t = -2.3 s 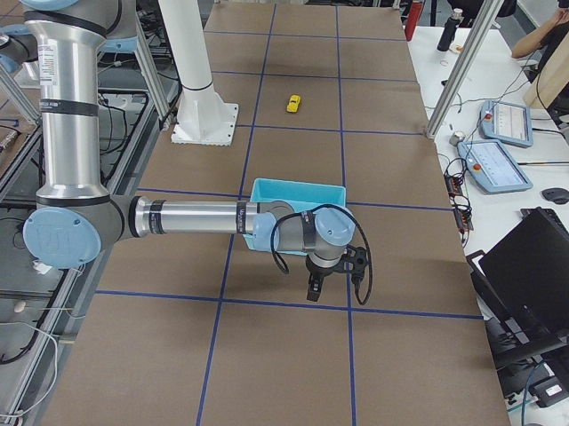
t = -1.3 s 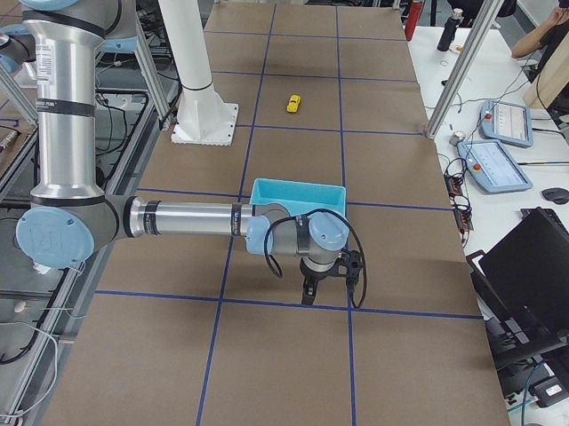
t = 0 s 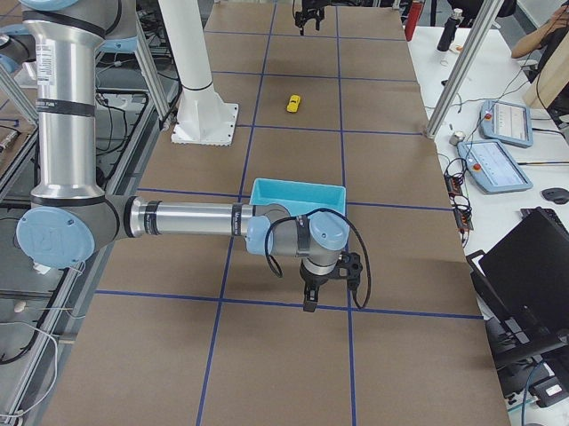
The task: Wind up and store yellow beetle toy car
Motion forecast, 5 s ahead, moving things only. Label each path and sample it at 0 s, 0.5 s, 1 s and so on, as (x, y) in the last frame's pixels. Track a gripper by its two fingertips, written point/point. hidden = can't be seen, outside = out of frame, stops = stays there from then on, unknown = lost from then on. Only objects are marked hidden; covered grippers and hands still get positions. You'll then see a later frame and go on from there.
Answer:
robot's left gripper: (315, 33)/(301, 37) (304, 61)/(287, 64) (303, 71)/(285, 71) (302, 81)/(284, 80) (300, 93)/(282, 92) (299, 105)/(281, 104) stops
robot's right gripper: (310, 276)/(307, 306) (309, 277)/(306, 307) (310, 278)/(306, 308) (308, 280)/(304, 311) (307, 282)/(302, 313) (306, 286)/(300, 317) (301, 281)/(295, 313) stops

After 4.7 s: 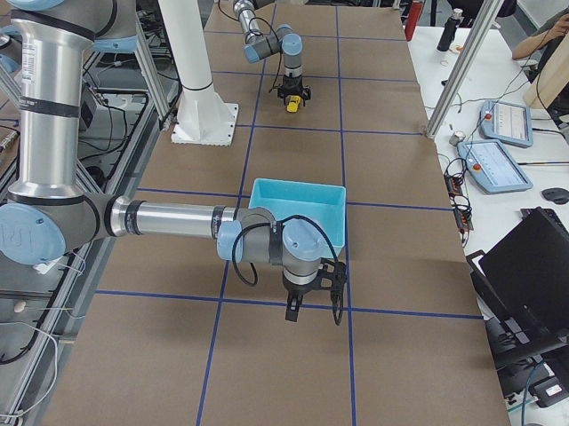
yellow beetle toy car: (293, 104) (295, 101) (297, 99) (300, 92) (305, 77) (305, 73) (302, 74) stops
robot's left gripper: (303, 107)/(285, 105) (301, 108)/(285, 106) (298, 108)/(289, 107) (307, 95)/(298, 95) (312, 80)/(302, 80) (310, 78)/(300, 78) (306, 81)/(297, 81) stops
robot's right gripper: (299, 282)/(293, 314) (301, 279)/(295, 310) (300, 274)/(297, 303) (298, 276)/(295, 306) (296, 278)/(294, 309) (294, 279)/(293, 309) (294, 280)/(292, 310) stops

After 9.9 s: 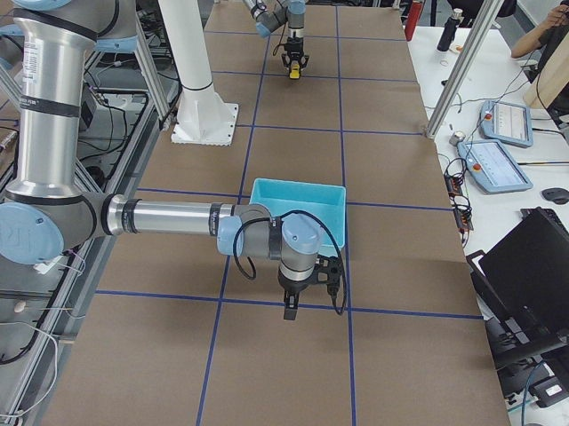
yellow beetle toy car: (294, 70) (294, 70) (294, 69) (294, 69) (290, 84) (286, 100) (282, 116) (278, 133) stops
robot's left gripper: (298, 76)/(289, 76) (298, 75)/(289, 75) (298, 75)/(289, 75) (298, 74)/(289, 74) (308, 66)/(292, 65) (315, 56)/(299, 57) (323, 43)/(308, 46) (327, 24)/(316, 31) outside/(320, 7) outside outside
robot's right gripper: (291, 283)/(289, 314) (291, 283)/(288, 314) (291, 283)/(288, 314) (291, 283)/(288, 315) (291, 284)/(288, 315) (291, 283)/(288, 315) (292, 283)/(289, 314) (296, 278)/(295, 309) (310, 241)/(314, 269) (331, 174)/(345, 195) (306, 121)/(326, 132)

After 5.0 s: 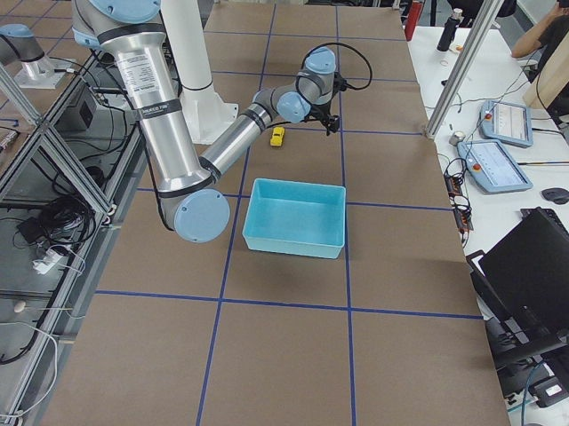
yellow beetle toy car: (277, 137) (277, 137) (277, 137) (277, 137) (277, 137) (277, 137) (279, 135) (281, 132) (284, 133) (290, 144) (296, 156)
robot's right gripper: (308, 122)/(328, 134) (284, 119)/(306, 123) (270, 123)/(291, 126) (265, 124)/(285, 127) (267, 128)/(287, 130) (269, 131)/(288, 133) (268, 132)/(287, 134) (273, 133)/(285, 134) (284, 123)/(293, 124) (300, 116)/(311, 118) (298, 133)/(310, 134)

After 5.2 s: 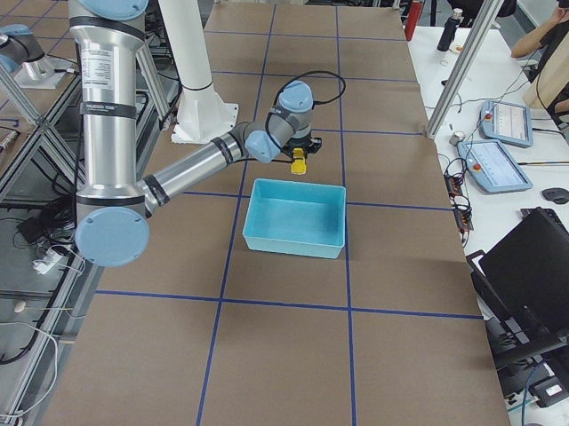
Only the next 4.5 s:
yellow beetle toy car: (299, 162) (300, 188) (302, 214) (297, 220) stops
robot's right gripper: (293, 156)/(306, 156) (295, 200)/(308, 199) (297, 210)/(309, 209) (288, 213)/(300, 213) (287, 212)/(299, 212) (286, 211)/(303, 210) (287, 202)/(311, 200) (301, 191)/(328, 195) (323, 198)/(344, 217) (330, 229)/(333, 258)

